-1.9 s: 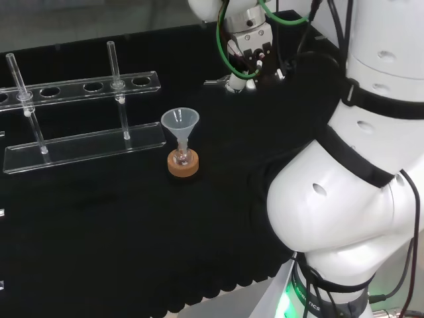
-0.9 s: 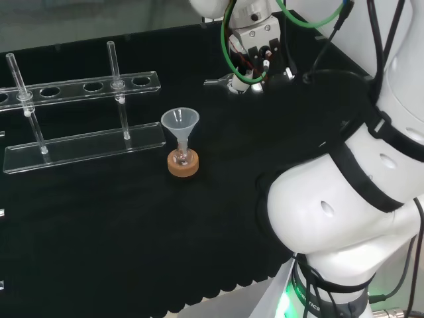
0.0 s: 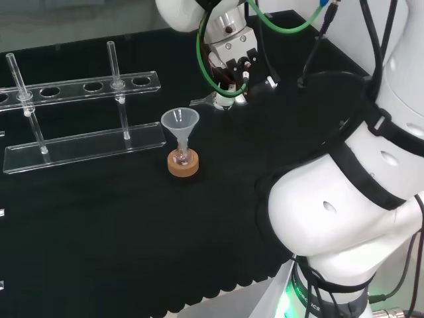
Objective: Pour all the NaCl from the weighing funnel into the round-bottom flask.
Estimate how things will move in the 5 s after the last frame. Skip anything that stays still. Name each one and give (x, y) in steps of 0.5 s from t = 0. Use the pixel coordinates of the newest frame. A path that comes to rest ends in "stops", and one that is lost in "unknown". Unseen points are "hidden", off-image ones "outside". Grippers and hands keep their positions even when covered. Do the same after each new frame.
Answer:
glass weighing funnel: (216, 99) (215, 99) (212, 100) (210, 101) (209, 101) (209, 100) (210, 99) (209, 100) (207, 101) (203, 101) (203, 101)
robot's hand: (227, 101) (226, 99) (223, 100) (222, 98) (221, 97) (222, 97) (222, 95) (222, 96) (220, 97) (215, 96) (215, 95)

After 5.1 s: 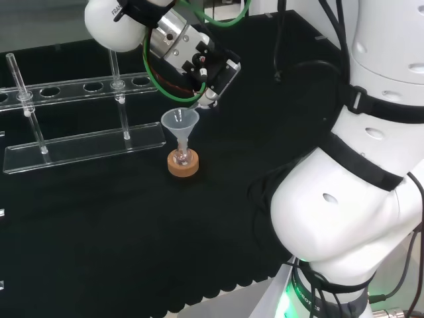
glass weighing funnel: (203, 101) (203, 101) (203, 101) (204, 101) (203, 101) (198, 101) (198, 100) (199, 99) (197, 99) stops
robot's hand: (215, 94) (215, 94) (215, 93) (217, 92) (214, 91) (210, 89) (210, 87) (213, 87) (211, 85) (206, 85) (207, 86)

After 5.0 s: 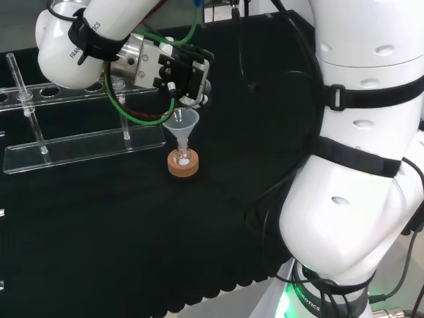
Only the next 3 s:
glass weighing funnel: (195, 99) (197, 100) (200, 97) (204, 93) (213, 81) (221, 79) (221, 80)
robot's hand: (207, 86) (209, 88) (212, 88) (215, 87) (226, 74) (238, 76) (223, 82)

